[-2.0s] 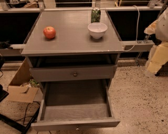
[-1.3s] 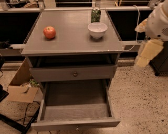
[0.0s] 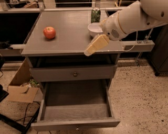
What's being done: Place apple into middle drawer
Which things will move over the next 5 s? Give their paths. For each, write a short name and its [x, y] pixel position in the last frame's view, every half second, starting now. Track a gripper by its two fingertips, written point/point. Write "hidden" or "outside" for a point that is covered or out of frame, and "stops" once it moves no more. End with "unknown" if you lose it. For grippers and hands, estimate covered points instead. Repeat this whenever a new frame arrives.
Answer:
red apple: [50, 33] [50, 33] [50, 33] [50, 33] [50, 33] [50, 33] [50, 33] [50, 33] [50, 32] [51, 32] [56, 30]
robot gripper with yellow fingers: [86, 54]/[100, 24] [84, 52]/[97, 23] [74, 46]/[88, 21] [62, 41]/[75, 20] [50, 37]/[62, 18] [41, 35]/[53, 19] [39, 38]/[51, 23] [42, 38]/[51, 27] [43, 38]/[51, 28] [45, 37]/[52, 28] [50, 37]/[57, 26]

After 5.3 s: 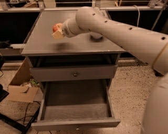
red apple: [59, 30] [64, 38] [69, 46] [72, 49] [72, 40] [76, 39] [87, 53] [94, 63] [95, 67] [86, 78] [78, 88]
robot gripper with yellow fingers: [53, 36]/[60, 25] [58, 45]/[66, 34] [63, 54]/[71, 43] [66, 57]/[74, 45] [66, 49]/[75, 36] [69, 48]/[79, 34] [81, 61]/[91, 47] [89, 72]/[98, 57] [91, 76]/[99, 61] [82, 86]/[89, 73] [75, 96]/[81, 83]

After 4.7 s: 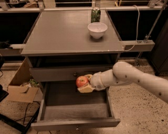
red apple: [82, 82] [77, 91] [75, 97] [75, 99] [75, 101] [75, 104] [74, 111] [74, 105] stops
robot gripper with yellow fingers: [78, 90]/[85, 77] [74, 97]/[80, 85] [72, 103]/[78, 92] [72, 105]/[78, 94] [72, 108]/[78, 96] [72, 110]/[78, 96] [72, 115]/[79, 94] [72, 115]/[78, 94] [73, 114]/[78, 90] [75, 113]/[79, 85] [76, 112]/[79, 79]

